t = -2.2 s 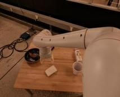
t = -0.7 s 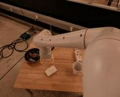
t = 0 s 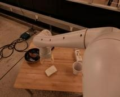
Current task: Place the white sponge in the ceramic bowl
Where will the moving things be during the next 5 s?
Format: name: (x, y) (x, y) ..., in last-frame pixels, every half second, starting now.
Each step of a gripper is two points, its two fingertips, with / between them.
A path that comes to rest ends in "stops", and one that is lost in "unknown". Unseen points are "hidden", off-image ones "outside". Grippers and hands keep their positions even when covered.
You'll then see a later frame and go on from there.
robot's right gripper: (42, 64)/(54, 63) (46, 59)/(57, 59) (49, 60)/(60, 61) (50, 61)/(60, 62) (51, 62)/(61, 64) (51, 66)/(61, 67) (50, 67)/(59, 68) (49, 68)/(59, 69) (49, 68)/(58, 70) (49, 69)/(57, 71) (52, 70)/(55, 70)

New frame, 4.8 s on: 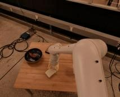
white sponge: (51, 72) (51, 71) (50, 69) (49, 63) (46, 59) (42, 56) (39, 54) (37, 54) (36, 56) (35, 56) (35, 56)
robot's right gripper: (51, 70)/(55, 71) (52, 69)/(55, 70) (52, 67)/(55, 67) (50, 61)/(53, 61) (47, 57)/(50, 57) (42, 54)/(45, 54) (39, 52)/(42, 52) (37, 52)/(40, 52) (35, 53)/(38, 53) (31, 55)/(41, 53) (30, 55)/(40, 52)

